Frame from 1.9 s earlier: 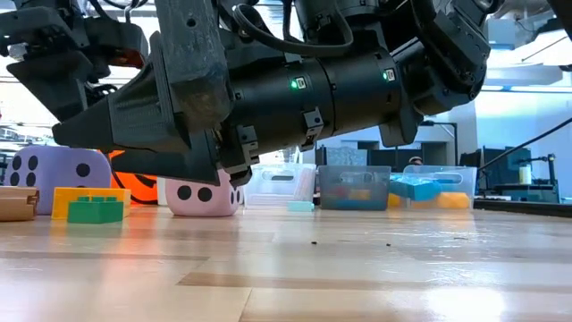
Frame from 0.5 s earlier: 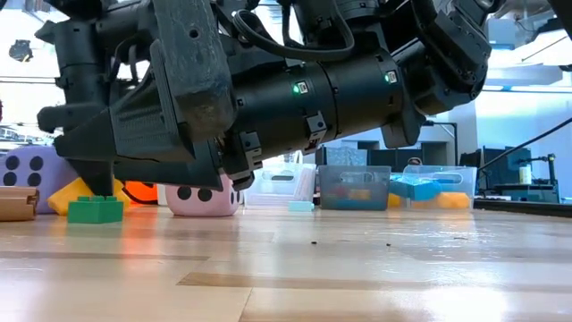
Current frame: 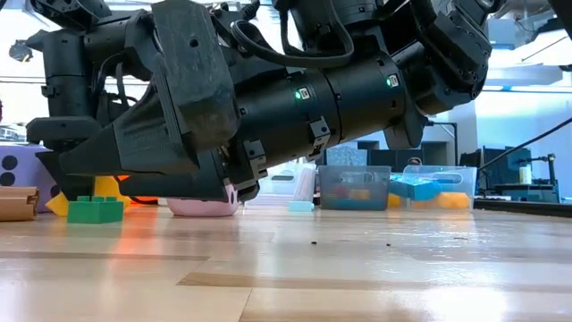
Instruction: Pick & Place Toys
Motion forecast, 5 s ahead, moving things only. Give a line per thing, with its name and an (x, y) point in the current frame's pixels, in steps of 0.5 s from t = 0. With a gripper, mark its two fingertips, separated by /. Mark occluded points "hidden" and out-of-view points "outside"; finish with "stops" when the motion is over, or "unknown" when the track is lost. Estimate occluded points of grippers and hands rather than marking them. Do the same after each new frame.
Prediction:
yellow toy block: (89, 196) (94, 195) (132, 149) (200, 63) (237, 20) hidden hidden hidden hidden hidden hidden
robot's left gripper: (91, 211)/(83, 216) (95, 212)/(94, 214) (125, 186)/(124, 184) (228, 44)/(226, 27) (274, 19)/outside outside outside outside outside outside outside
robot's right gripper: (72, 162)/(122, 187) (84, 179)/(131, 200) (258, 79)/(275, 81) (355, 91)/(371, 91) (339, 47)/(355, 59) (319, 12)/(339, 12) outside outside outside outside outside

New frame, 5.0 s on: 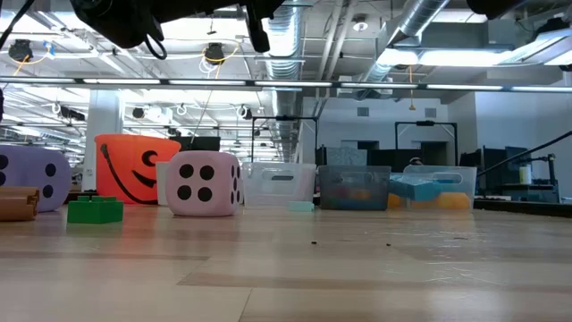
robot's right gripper: outside outside outside outside outside outside outside outside outside outside (352, 46)/(376, 36)

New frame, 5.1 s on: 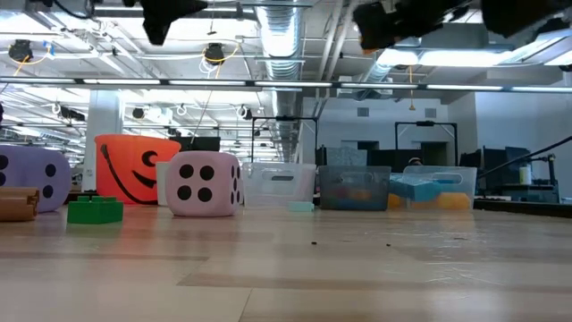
yellow toy block: (374, 38) (440, 50) (448, 42) (446, 50) (440, 77) (424, 140) (423, 171) (425, 175) stops
robot's left gripper: (208, 3)/outside (203, 30)/outside outside outside outside outside outside outside (197, 20)/(191, 6) (171, 39)/(169, 36) (132, 77)/(110, 31)
robot's right gripper: (361, 45)/(386, 38) (423, 60)/(448, 57) (428, 49)/(451, 53) (429, 57)/(453, 60) (426, 85)/(452, 83) (407, 126)/(433, 121) (395, 127)/(425, 125) (359, 103)/(357, 128) (372, 57)/(359, 92) (324, 113)/(324, 138) (225, 124)/(232, 141)

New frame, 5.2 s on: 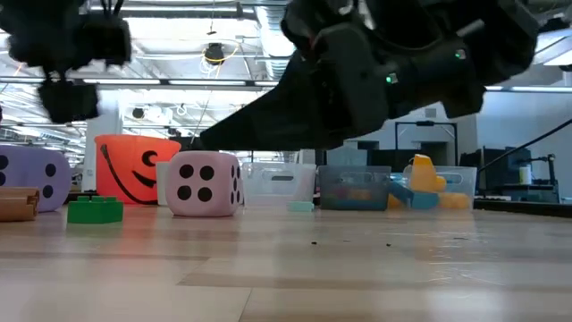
purple foam die: (22, 179) (25, 178) (28, 177) (31, 177) stops
robot's left gripper: (84, 111)/(70, 61) outside outside (39, 181)/(36, 170) (59, 172)/(50, 158) (34, 188)/(23, 179) (38, 193)/(24, 176) (37, 195)/(25, 178) (17, 206)/outside (15, 215)/outside (15, 216)/(5, 218)
robot's right gripper: (207, 138)/(218, 145) (202, 148)/(215, 149) (202, 145)/(215, 148) (201, 144)/(215, 149) (209, 163)/(222, 166) (211, 166)/(224, 170) stops

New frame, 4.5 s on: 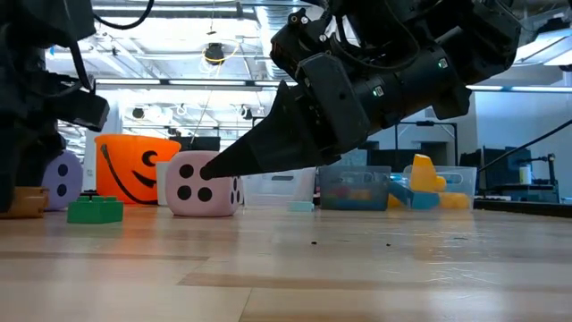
brown toy log block: (20, 202) (20, 198) (91, 114) (198, 24) (224, 18) (251, 13) (252, 7) (270, 6) hidden hidden hidden
robot's left gripper: (15, 215)/outside (15, 216)/(5, 218) (106, 139)/(104, 125) (214, 25)/(211, 4) (243, 13)/outside (263, 25)/(261, 0) (265, 17)/outside (283, 15)/outside outside (283, 8)/outside (283, 15)/outside
robot's right gripper: (212, 169)/(225, 172) (212, 169)/(225, 172) (201, 139)/(220, 156) (242, 33)/(261, 43) (259, 18)/(276, 11) (255, 1)/outside (249, 1)/outside outside (244, 6)/(261, 6) stops

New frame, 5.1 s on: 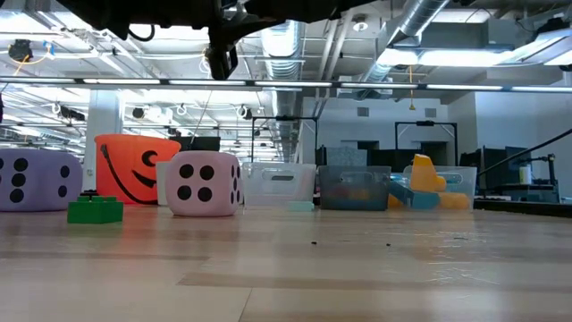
brown toy log block: hidden hidden hidden (331, 149) (337, 163) (343, 178) (350, 193) stops
robot's left gripper: (283, 16)/outside (279, 18)/outside (214, 9)/outside (203, 28)/(200, 9) (213, 43)/(212, 29) (196, 94)/(187, 92) (176, 131)/(142, 125) (148, 165)/(94, 159) (128, 204)/(67, 210) (118, 205)/(76, 211) (110, 217)/(82, 221)
robot's right gripper: (248, 8)/(261, 7) (255, 10)/(269, 9) (295, 38)/(312, 30) (313, 122)/(328, 123) (318, 140)/(325, 139) (282, 103)/(285, 107) (250, 94)/(255, 98) (221, 135)/(226, 138) (222, 135)/(227, 140) stops

